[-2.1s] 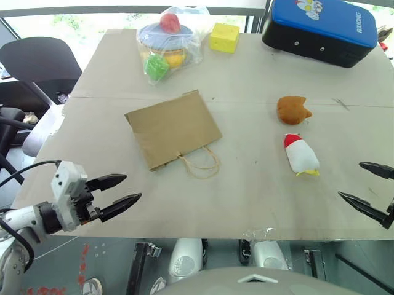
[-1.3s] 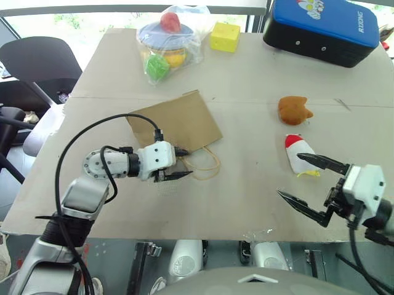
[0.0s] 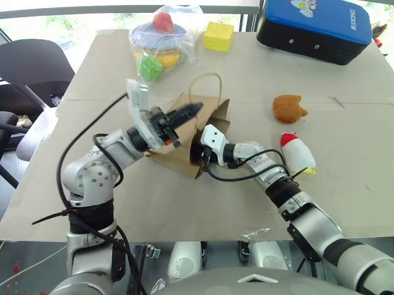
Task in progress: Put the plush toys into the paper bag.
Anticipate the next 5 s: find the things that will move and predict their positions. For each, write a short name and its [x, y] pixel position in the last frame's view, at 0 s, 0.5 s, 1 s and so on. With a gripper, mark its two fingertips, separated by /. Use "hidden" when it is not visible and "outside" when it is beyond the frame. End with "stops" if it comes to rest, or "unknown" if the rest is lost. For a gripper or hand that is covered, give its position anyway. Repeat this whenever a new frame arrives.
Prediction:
brown paper bag: [188, 135] [190, 131] [200, 131] [206, 130] [208, 129] [205, 130] [198, 131] [200, 128] [208, 127] [205, 126] [202, 125]
white plush toy with red tip: [298, 154] [299, 154] [302, 155] [294, 133] [280, 94] [239, 111] [205, 135] [202, 132] [210, 124] [207, 123] [205, 122]
orange-brown plush toy: [289, 109] [291, 109] [294, 110] [295, 110] [295, 110] [295, 110] [295, 110] [295, 110] [295, 110] [266, 117] [238, 125]
left gripper: [202, 103]/[204, 105] [188, 86]/[189, 88] [204, 91]/[205, 93] [212, 91]/[214, 92] [217, 91]/[218, 93] [216, 95]/[218, 97] [212, 105]/[214, 107] [204, 94]/[206, 96] [197, 76]/[200, 79] [196, 75]/[199, 77] [195, 74]/[198, 76]
right gripper: [175, 143]/[174, 154] [205, 129]/[199, 140] [275, 121]/[258, 135] [301, 109]/[282, 120] [288, 89]/[273, 94] [244, 107]/[234, 117] [206, 126]/[201, 144] [247, 102]/[234, 119] [311, 73]/[287, 85] [278, 93]/[262, 103] [245, 112]/[237, 121]

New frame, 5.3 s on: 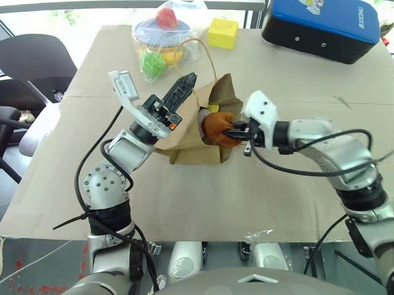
brown paper bag: [201, 125] [201, 129] [202, 134] [202, 129] [233, 111] [254, 124] [261, 125] [252, 121] [254, 117] [251, 120] [243, 135]
white plush toy with red tip: [203, 121] [203, 125] [204, 129] [203, 125] [244, 113] [263, 127] [268, 130] [259, 124] [258, 119] hidden hidden
orange-brown plush toy: [221, 129] [215, 136] [213, 142] [213, 136] [234, 120] [255, 138] [259, 138] [246, 131] [245, 123] [244, 122] [238, 135]
left gripper: [194, 73]/[197, 76] [197, 79]/[200, 81] [198, 85]/[200, 87] [198, 82]/[201, 85] [210, 60]/[213, 62] [219, 88]/[225, 94] [213, 114]/[217, 133] [227, 134]/[233, 160] [224, 127]/[234, 143] [219, 125]/[227, 131] [206, 128]/[210, 133]
right gripper: [225, 124]/[222, 132] [239, 136]/[231, 145] [269, 149]/[258, 157] [262, 135]/[257, 138] [276, 82]/[272, 87] [286, 95]/[268, 113] [346, 130]/[330, 157] [253, 144]/[251, 147] [236, 140]/[234, 144] [259, 147]/[250, 158] [329, 161]/[303, 189]

